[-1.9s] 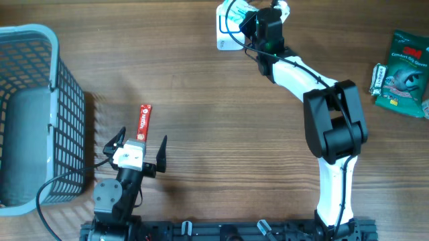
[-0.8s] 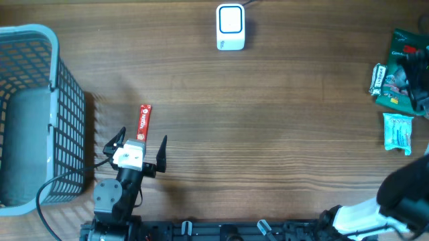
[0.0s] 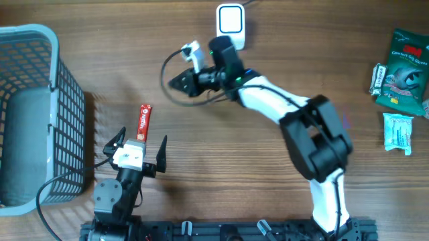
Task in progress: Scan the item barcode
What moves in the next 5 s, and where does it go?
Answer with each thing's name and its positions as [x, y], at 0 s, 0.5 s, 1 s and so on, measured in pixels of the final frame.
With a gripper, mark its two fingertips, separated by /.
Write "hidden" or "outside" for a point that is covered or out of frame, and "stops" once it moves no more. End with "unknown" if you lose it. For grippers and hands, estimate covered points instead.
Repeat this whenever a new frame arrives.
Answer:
red Nescafe stick sachet: [143, 124] [143, 124] [143, 124] [174, 119] [200, 117] [208, 121] [217, 125] [219, 126] [218, 121] [224, 47] [210, 47]
right gripper: [170, 83]/[172, 86] [140, 110]/[142, 114] [139, 112]/[143, 116] [172, 112]/[176, 115] [199, 113]/[203, 115] [208, 117]/[212, 120] [216, 121]/[220, 125] [218, 122]/[222, 126] [217, 118]/[221, 122] [221, 45]/[223, 49] [208, 57]/[208, 61]

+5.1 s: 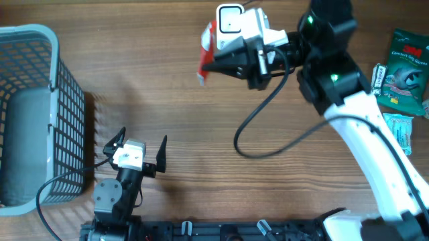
red Nescafe stick sachet: [206, 52] [212, 74] [229, 86] [244, 80] [259, 75] [258, 48] [252, 14] [285, 49] [337, 74] [357, 84] [357, 84]
right gripper: [204, 65]/[204, 68] [211, 78]/[211, 81] [228, 84]/[229, 86] [242, 80]/[242, 82] [256, 76]/[256, 79] [255, 53]/[256, 55] [249, 16]/[253, 16] [288, 44]/[294, 47] [370, 53]/[381, 61] [412, 122]/[423, 127] [357, 140]/[397, 129]

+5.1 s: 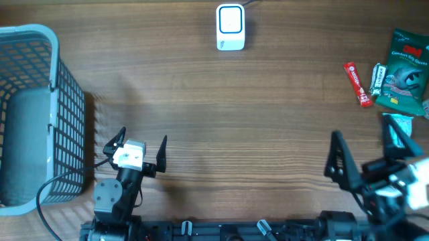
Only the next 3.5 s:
left gripper: [124, 127]/[166, 136] [124, 127]/[166, 136] [124, 127]/[166, 136] [121, 127]/[162, 133] [117, 126]/[159, 129] [115, 126]/[157, 128] stops
right gripper: [337, 131]/[387, 116] [307, 121]/[344, 115] [302, 125]/[337, 120] stops

